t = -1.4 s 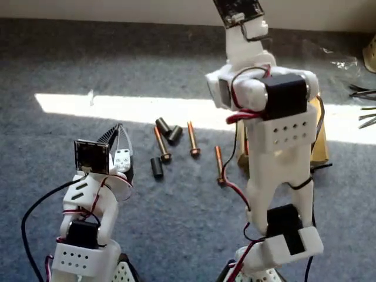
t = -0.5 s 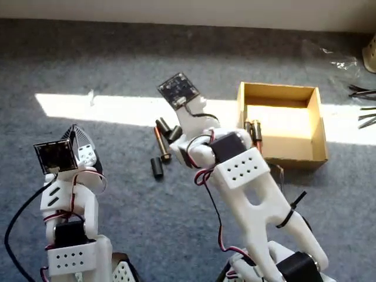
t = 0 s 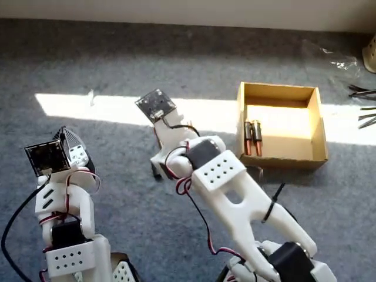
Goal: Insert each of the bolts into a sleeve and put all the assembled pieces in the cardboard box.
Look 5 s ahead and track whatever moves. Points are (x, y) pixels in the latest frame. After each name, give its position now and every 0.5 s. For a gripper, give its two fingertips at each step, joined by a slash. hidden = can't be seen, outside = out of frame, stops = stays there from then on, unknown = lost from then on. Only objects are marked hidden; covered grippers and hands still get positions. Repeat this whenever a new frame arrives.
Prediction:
black sleeve: (157, 167) (157, 167) (157, 167) (157, 167) (157, 167) (157, 167) (157, 167) (158, 169) (159, 170) (167, 151) hidden
copper-coloured bolt: (162, 144) hidden hidden hidden hidden hidden hidden hidden hidden (165, 153) (165, 153)
left gripper: (62, 126)/(65, 126) (59, 129)/(61, 129) (56, 131)/(58, 131) (52, 133)/(55, 133) (53, 135)/(56, 134) (54, 136)/(57, 135) (55, 137)/(58, 136) (58, 135)/(60, 135) (60, 133)/(62, 133) (81, 129)/(83, 129) (106, 134)/(109, 135)
right gripper: (167, 159)/(181, 151) (162, 162)/(177, 153) (157, 164)/(174, 156) (152, 166)/(170, 158) (152, 167)/(168, 161) (151, 169)/(166, 163) (150, 170)/(164, 166) (152, 170)/(164, 166) (153, 170)/(164, 167) (162, 150)/(173, 147) (196, 136)/(207, 133)

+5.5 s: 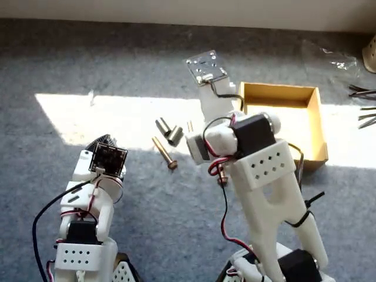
black sleeve: hidden hidden (205, 169) (209, 170) (212, 170) (212, 170) (212, 172) (221, 172) (223, 174) (223, 178) (223, 181)
left gripper: (107, 135)/(110, 136) (117, 136)/(120, 138) (126, 136)/(128, 138) (136, 132)/(138, 134) (147, 128)/(150, 129) (154, 132)/(157, 135) (156, 133)/(157, 142) (158, 135)/(158, 146) (157, 141)/(155, 156) (158, 144)/(156, 161) (162, 146)/(158, 164)
right gripper: (210, 149)/(222, 146) (203, 160)/(215, 156) (199, 170)/(211, 165) (203, 170)/(215, 166) (205, 170)/(218, 166) (206, 170)/(219, 166) (206, 172)/(219, 167) (214, 172)/(227, 168) (216, 174)/(229, 171) (216, 178)/(230, 175) (216, 181)/(229, 178)

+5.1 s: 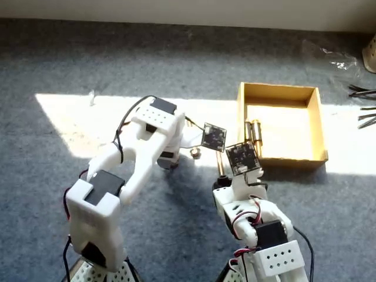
black sleeve: (223, 182) (223, 182) (223, 182) (223, 182) (223, 182) (222, 180) (222, 177) (218, 177) (209, 174) (201, 167) (193, 162)
copper-coloured bolt: (165, 153) (165, 153) hidden (160, 155) (154, 159) (155, 159) (157, 157) (161, 148) hidden hidden hidden
left gripper: (163, 146)/(159, 164) (164, 149)/(160, 166) (164, 149)/(159, 167) (162, 151)/(156, 168) (159, 157)/(156, 166) (161, 155)/(160, 162) (164, 152)/(165, 157) (166, 134)/(168, 139) (164, 122)/(168, 126) (162, 119)/(167, 122) (162, 118)/(168, 121)
right gripper: (216, 182)/(229, 179) (216, 182)/(229, 179) (216, 182)/(229, 179) (216, 182)/(229, 179) (216, 182)/(229, 179) (215, 180)/(229, 177) (215, 176)/(229, 173) (211, 177)/(225, 173) (202, 175)/(215, 170) (194, 167)/(208, 162) (186, 162)/(199, 156)

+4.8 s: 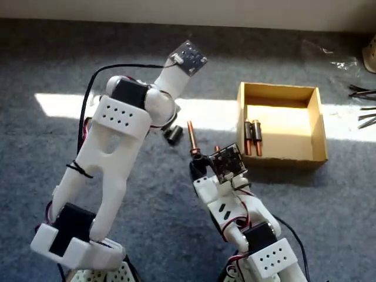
black sleeve: (199, 162) (185, 161) (182, 162) (177, 162) (177, 158) (177, 156) (177, 157) (178, 157) (177, 157) (175, 157) (173, 157)
copper-coloured bolt: hidden (163, 121) (159, 113) (156, 117) (162, 120) (163, 123) (165, 126) (167, 129) (168, 134) (169, 140) (171, 146)
left gripper: (163, 119)/(168, 123) (160, 116)/(167, 119) (156, 109)/(164, 112) (150, 113)/(163, 114) (156, 116)/(171, 116) (157, 119)/(173, 118) (159, 122)/(175, 122) (161, 125)/(176, 126) (162, 130)/(178, 131) (163, 136)/(178, 138) (164, 142)/(179, 144)
right gripper: (192, 163)/(204, 157) (178, 160)/(190, 154) (175, 161)/(187, 154) (169, 162)/(182, 154) (169, 157)/(182, 149) (169, 155)/(182, 146) (170, 155)/(183, 147) (171, 155)/(185, 147) (170, 156)/(186, 148) (169, 157)/(186, 150) (169, 159)/(186, 151)

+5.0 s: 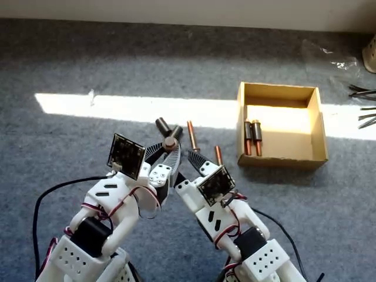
black sleeve: (173, 157) (175, 157) (193, 160) (243, 135) (263, 127) hidden hidden (276, 130) (272, 130) (267, 128) (266, 128)
copper-coloured bolt: (171, 146) (175, 153) (193, 157) (243, 133) (267, 122) (273, 117) (273, 124) (275, 135) (272, 135) (269, 135) (268, 135)
left gripper: (164, 142)/(179, 144) (166, 138)/(193, 149) (154, 126)/(181, 136) (139, 127)/(164, 133) (127, 130)/(130, 130) (127, 131)/(130, 131) (127, 131)/(130, 131) (129, 130)/(132, 130) (129, 129)/(132, 129) (129, 129)/(132, 129) (110, 129)/(113, 130)
right gripper: (169, 159)/(186, 151) (169, 156)/(183, 147) (186, 158)/(200, 150) (235, 132)/(250, 130) (260, 120)/(274, 119) (268, 113)/(281, 113) (268, 119)/(281, 120) (269, 128)/(281, 129) (266, 129)/(278, 128) (261, 129)/(277, 126) (236, 130)/(254, 126)

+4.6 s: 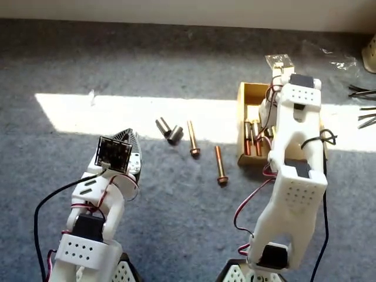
black sleeve: (175, 135) (175, 135) (175, 135) (175, 135) (175, 135) (175, 135) (175, 135) (176, 136) (176, 139) (177, 143) (178, 146)
left gripper: (129, 129)/(132, 129) (106, 130)/(109, 130) (83, 131)/(86, 130) (60, 132)/(63, 131) stops
right gripper: (260, 129)/(277, 125) (230, 130)/(248, 126) (201, 131)/(219, 127) (171, 133)/(189, 127) (167, 133)/(185, 135) (168, 130)/(185, 138) (169, 131)/(186, 139) (170, 134)/(184, 140) (171, 138)/(183, 142) (171, 143)/(183, 143) (172, 147)/(184, 144)

